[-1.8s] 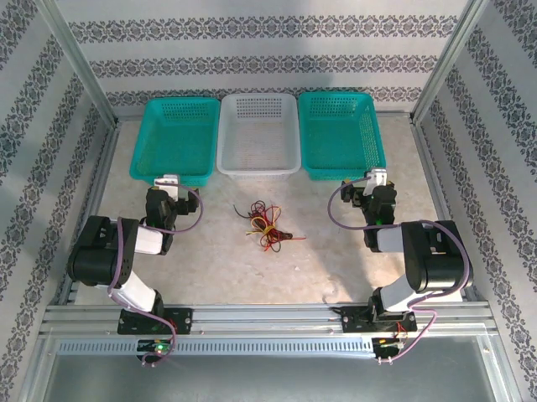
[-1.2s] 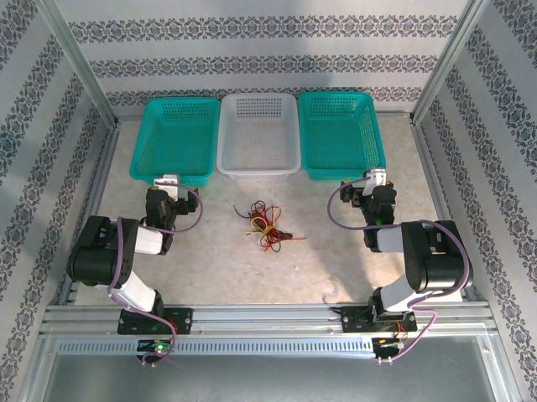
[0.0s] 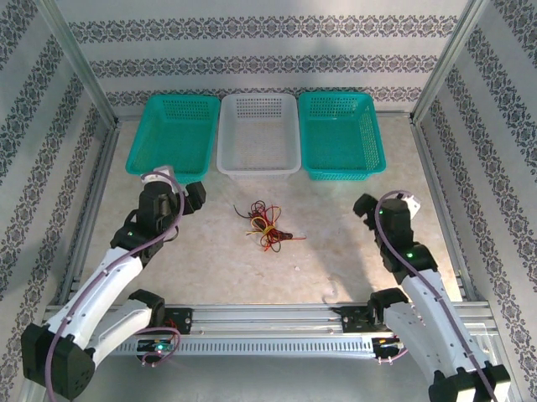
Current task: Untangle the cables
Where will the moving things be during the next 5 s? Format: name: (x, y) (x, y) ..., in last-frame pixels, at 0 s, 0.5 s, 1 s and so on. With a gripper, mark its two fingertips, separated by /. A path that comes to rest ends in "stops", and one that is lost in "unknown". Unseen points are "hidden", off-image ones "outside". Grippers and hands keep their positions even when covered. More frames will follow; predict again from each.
tangled cable bundle: (268, 226) (268, 226) (268, 226) (268, 226) (268, 226) (268, 226) (266, 227) (265, 216) (265, 193) (259, 195) (253, 202)
yellow cable: (263, 227) (263, 227) (263, 227) (263, 227) (263, 227) (263, 227) (261, 228) (259, 215) (262, 194) (256, 196) (248, 202)
black cable: (258, 219) (258, 219) (258, 219) (258, 219) (258, 219) (258, 219) (257, 220) (258, 210) (260, 188) (256, 191) (251, 199)
robot's left gripper: (172, 191)/(198, 185) (181, 189)/(207, 183) (184, 178)/(207, 164) (192, 160)/(213, 144) (207, 157)/(227, 143) (211, 158)/(232, 146) (183, 149)/(207, 139) (199, 197)/(219, 189) (235, 195)/(244, 185) (247, 198)/(253, 187) (256, 195)/(258, 189)
robot's right gripper: (365, 199)/(388, 218) (331, 207)/(362, 218) (285, 223)/(317, 225) (279, 223)/(311, 224) (274, 230)/(305, 228) (267, 235)/(291, 231) (264, 223)/(272, 220) (273, 212)/(273, 212) (277, 179)/(277, 179) (264, 190)/(265, 190) (260, 192)/(260, 192)

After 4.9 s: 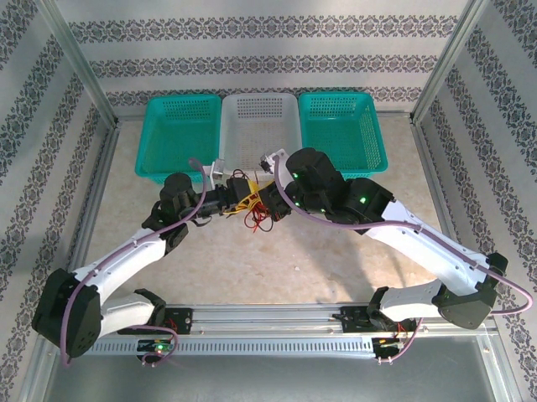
tangled cable bundle: (253, 203) (253, 201) (249, 198) (247, 197) (248, 199) (254, 193) (257, 181) (243, 165) (227, 161) (224, 168) (236, 180)
yellow cable: (248, 202) (248, 203) (244, 201) (242, 201) (245, 202) (254, 195) (258, 182) (243, 175) (227, 177) (227, 181) (243, 181)
black cable: (251, 199) (250, 199) (247, 197) (245, 196) (246, 198) (252, 193) (255, 181) (242, 167) (226, 163) (223, 169) (235, 182)
robot's left gripper: (254, 196)/(258, 188) (257, 193)/(258, 192) (242, 185)/(244, 185) (243, 189)/(246, 188) (246, 191)/(248, 191) (255, 187)/(256, 186) (260, 170)/(260, 169) (237, 155)/(238, 155) (216, 154)/(217, 153) (215, 162)/(216, 161) (230, 170)/(231, 169)
robot's right gripper: (260, 192)/(260, 192) (255, 192)/(272, 182) (264, 190)/(286, 185) (252, 191)/(262, 190) (261, 185)/(262, 185) (276, 173)/(277, 173) (277, 167)/(277, 168) (262, 190)/(262, 191) (242, 204)/(243, 205) (249, 203)/(249, 203) (274, 163)/(275, 163)

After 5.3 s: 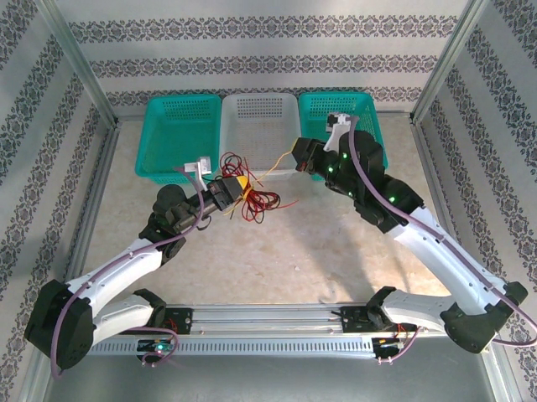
tangled cable bundle: (249, 190) (254, 189) (250, 176) (235, 159) (227, 153) (223, 155) (224, 167) (215, 171) (204, 173) (207, 175) (226, 175)
yellow cable: (259, 180) (262, 183) (254, 179) (237, 173) (234, 176) (233, 172) (236, 179) (227, 183) (216, 186) (220, 185) (243, 181)
black cable: (248, 191) (253, 190) (248, 177) (233, 161) (226, 155) (222, 156) (223, 169) (214, 173) (204, 175) (206, 176) (224, 177)
robot's left gripper: (245, 179)/(246, 179) (254, 182)/(255, 183) (246, 164)/(246, 164) (224, 149)/(225, 148) (216, 143)/(217, 143) (211, 146)/(212, 145) (217, 160)/(218, 159) (210, 171)/(211, 170) (184, 170)/(186, 169) (194, 169)/(196, 168) (236, 181)/(238, 181)
robot's right gripper: (295, 142)/(295, 142) (306, 144)/(306, 145) (290, 168)/(291, 168) (255, 199)/(255, 199) (244, 218)/(245, 219) (249, 212)/(249, 212) (269, 183)/(269, 184) (265, 181)/(265, 181) (229, 222)/(229, 222) (251, 164)/(252, 164) (306, 108)/(306, 108)

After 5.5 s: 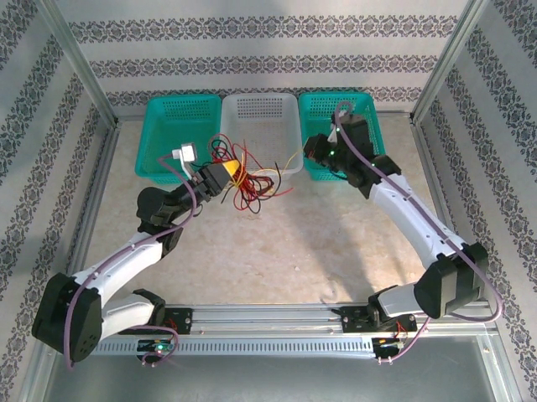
tangled cable bundle: (244, 176) (213, 153) (179, 152) (184, 168) (239, 209) (266, 229) (263, 224) stops
yellow cable: (264, 177) (243, 173) (268, 195) (295, 180) (311, 167) (306, 181) (303, 187) (293, 200) (280, 209) (273, 211) (270, 206)
black cable: (241, 178) (211, 155) (178, 153) (183, 168) (236, 207) (261, 225) (255, 218) stops
robot's left gripper: (237, 162)/(237, 162) (203, 141)/(203, 141) (163, 144)/(163, 143) (165, 156)/(166, 155) (228, 197)/(229, 196) (244, 211)/(260, 206) (197, 180)/(219, 178) (224, 166)/(240, 175) (262, 182)/(270, 190) (273, 195)/(279, 203) (279, 205)/(282, 210)
robot's right gripper: (307, 145)/(308, 145) (293, 196)/(293, 197) (352, 202)/(352, 202) (388, 181)/(388, 182) (404, 152)/(404, 153) (396, 160)/(396, 160) (391, 163)/(391, 163) (379, 167)/(380, 168) (349, 166)/(350, 167) (343, 161)/(343, 161) (341, 159)/(342, 159)

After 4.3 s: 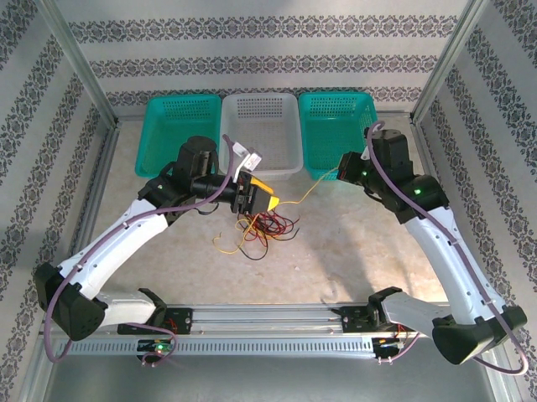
yellow cable: (274, 211) (273, 211) (265, 198) (246, 165) (200, 99) (182, 104) (183, 115) (185, 128) stops
robot's left gripper: (273, 193)/(278, 201) (278, 201)/(283, 209) (280, 207)/(280, 207) (244, 164)/(244, 164) (203, 106)/(203, 106) (181, 103)/(185, 104) (156, 100)/(189, 102) (193, 140)/(209, 138) (214, 221)/(219, 219) (222, 219)/(227, 217) (221, 216)/(231, 211)
robot's right gripper: (344, 162)/(344, 162) (341, 160)/(342, 160) (341, 159)/(342, 159) (346, 165)/(359, 170) (340, 204)/(349, 208) (336, 206)/(343, 209) (324, 206)/(331, 209) (293, 220)/(304, 221) (263, 219)/(274, 220) (243, 214)/(251, 213) (249, 216)/(249, 216)

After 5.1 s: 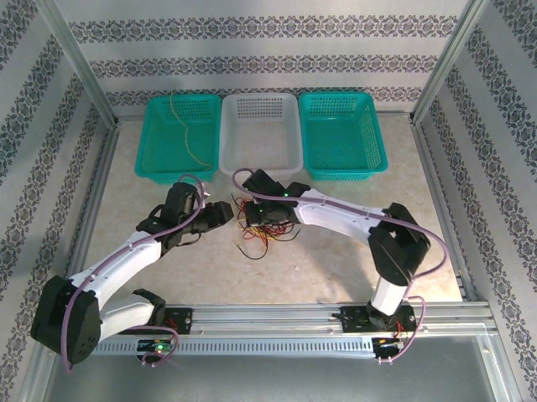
black cable: (254, 216) (265, 193) (276, 171) (315, 140) (338, 134) (319, 146) stops
robot's left gripper: (224, 216)/(233, 212) (249, 218)/(259, 215) (254, 217)/(263, 214) (241, 210)/(252, 208) (225, 203)/(240, 201) (224, 208)/(241, 206) (238, 220)/(249, 218) (240, 210)/(247, 209) (234, 206)/(242, 206) (233, 212)/(242, 211) (227, 215)/(238, 214)
robot's right gripper: (252, 217)/(253, 217) (265, 199)/(266, 199) (282, 172)/(282, 172) (337, 124)/(338, 124) (349, 112)/(356, 116) (332, 128)/(342, 133) (291, 230)/(302, 232) (275, 225)/(285, 227) (274, 224)/(284, 226) stops

